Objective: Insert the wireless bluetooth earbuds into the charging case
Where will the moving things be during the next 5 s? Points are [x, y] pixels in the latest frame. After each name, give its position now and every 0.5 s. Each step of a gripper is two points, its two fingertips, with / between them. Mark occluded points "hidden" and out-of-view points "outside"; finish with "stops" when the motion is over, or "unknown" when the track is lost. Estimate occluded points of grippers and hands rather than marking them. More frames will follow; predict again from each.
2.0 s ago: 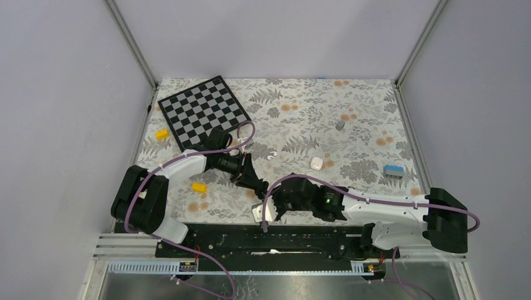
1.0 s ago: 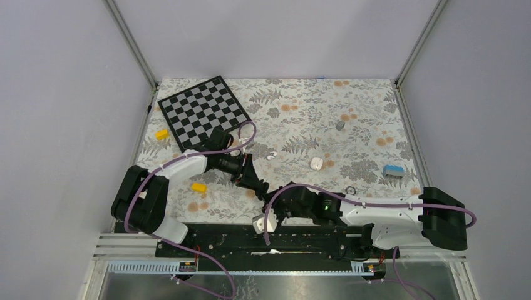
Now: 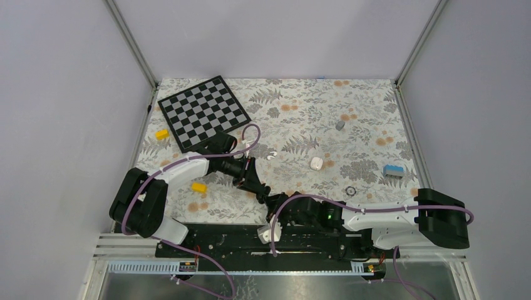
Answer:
black earbud charging case: [263, 194] [264, 195] [264, 196] [264, 196] [265, 197] [265, 198] [270, 178] [284, 138] stops
robot's left gripper: [262, 193]/[265, 192] [263, 194]/[265, 194] [263, 194]/[265, 194] [263, 196]/[265, 195] [263, 197]/[266, 196] [264, 196]/[266, 195] [267, 180]/[269, 179] [283, 133]/[284, 131] [283, 139]/[285, 137] [273, 135]/[282, 130] [249, 118]/[263, 116]
robot's right gripper: [264, 199]/[264, 199] [265, 200]/[265, 199] [265, 200]/[264, 200] [265, 202]/[264, 200] [268, 203]/[265, 198] [271, 203]/[267, 195] [281, 188]/[294, 166] [303, 150]/[328, 146] [306, 154]/[330, 151] [303, 159]/[328, 155] [319, 155]/[336, 158]

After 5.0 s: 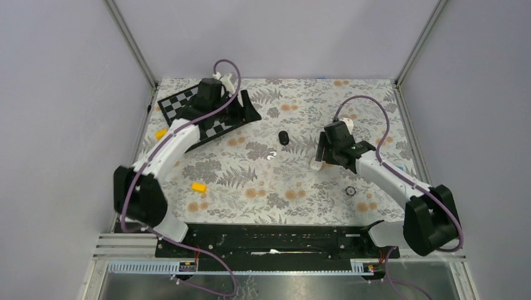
robot's left gripper: [246, 120]/[261, 118] [236, 155]/[252, 153] [240, 158]/[256, 157] [239, 160]/[255, 159] [238, 157]/[254, 155] [239, 156]/[255, 153] [239, 157]/[256, 154] [239, 159]/[255, 156] [239, 160]/[255, 157] [256, 167]/[271, 160] [276, 175]/[287, 163]
robot's right gripper: [319, 156]/[336, 159] [315, 162]/[330, 164] [306, 160]/[315, 163] [298, 162]/[313, 162] [299, 169]/[314, 158] [299, 170]/[312, 160] [292, 170]/[307, 159] [286, 163]/[302, 159] [291, 162]/[302, 160] [291, 170]/[301, 168] [290, 175]/[299, 172]

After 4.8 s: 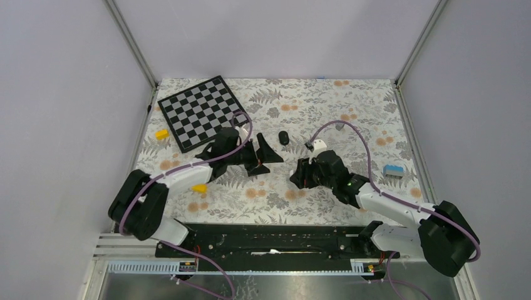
white earbud charging case: hidden hidden hidden hidden [292, 178] [293, 177] [292, 176] [289, 177] [288, 176] [281, 173] [274, 179]
robot's left gripper: [271, 170]/[283, 160] [281, 176]/[291, 165] [292, 175]/[297, 170] [294, 176]/[296, 174] [291, 176]/[293, 175] [293, 173]/[294, 173] [292, 173]/[293, 173] [288, 175]/[289, 174] [288, 175]/[289, 174] [277, 179]/[280, 177] [267, 186]/[271, 184]
robot's right gripper: [291, 178]/[300, 175] [290, 175]/[299, 171] [288, 176]/[297, 173] [285, 179]/[302, 172] [297, 165]/[309, 166] [292, 167]/[296, 170] [293, 168]/[295, 172] [295, 172]/[298, 175] [298, 171]/[307, 172] [309, 172]/[325, 171] [311, 173]/[328, 173]

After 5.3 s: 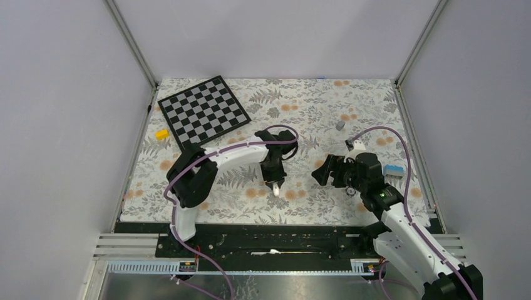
white earbud charging case: [275, 189] [281, 183] [285, 181] [285, 181] [285, 181] [285, 181] [284, 182] [282, 183] [281, 187] [280, 191] [280, 191]
robot's left gripper: [273, 188]/[277, 187] [275, 182]/[284, 180] [277, 169]/[288, 167] [256, 173]/[267, 171] [243, 188]/[255, 183] [248, 189]/[260, 184] [252, 191]/[264, 186] [257, 188]/[268, 183] [261, 187]/[271, 182] [264, 191]/[273, 185] [267, 192]/[276, 186]
robot's right gripper: [312, 173]/[330, 173] [315, 175]/[334, 176] [316, 178]/[335, 180] [298, 183]/[317, 182] [287, 178]/[301, 174] [284, 183]/[294, 180] [283, 181]/[288, 180] [284, 182]/[288, 181] [284, 180]/[287, 180] [283, 184]/[291, 184] [283, 190]/[294, 194]

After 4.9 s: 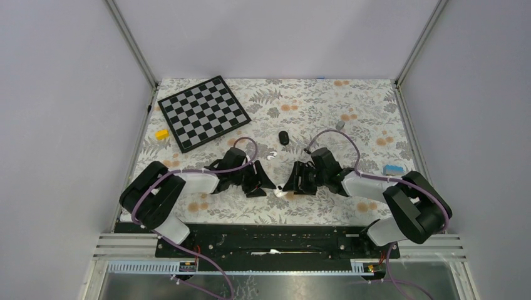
robot's left gripper: [267, 193]/[275, 187] [271, 185]/[279, 182] [275, 186]/[278, 185] [276, 189]/[279, 188] [266, 185]/[271, 183] [267, 207]/[272, 204] [273, 204]/[276, 202] [275, 201]/[276, 199] [276, 200]/[278, 199] [279, 198]/[281, 196] [267, 190]/[276, 184]

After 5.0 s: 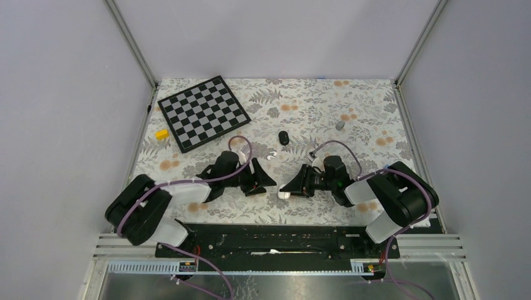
white earbud charging case: [284, 193] [279, 174] [278, 167] [278, 167] [279, 167] [279, 166] [279, 166] [277, 164] [277, 162] stops
robot's left gripper: [267, 190]/[276, 183] [260, 171]/[271, 167] [270, 172]/[275, 170] [275, 167]/[276, 165] [275, 168]/[276, 167] [276, 169]/[277, 167] [276, 169]/[277, 168] [275, 166]/[275, 166] [274, 165]/[274, 164] stops
robot's right gripper: [282, 189]/[284, 192] [278, 171]/[279, 173] [277, 163]/[277, 165] [277, 163]/[277, 165] [277, 163]/[276, 165] [277, 163]/[276, 165] [277, 163]/[276, 166] [280, 165]/[280, 168] [282, 166]/[284, 168] [283, 165]/[285, 167] [285, 160]/[283, 162]

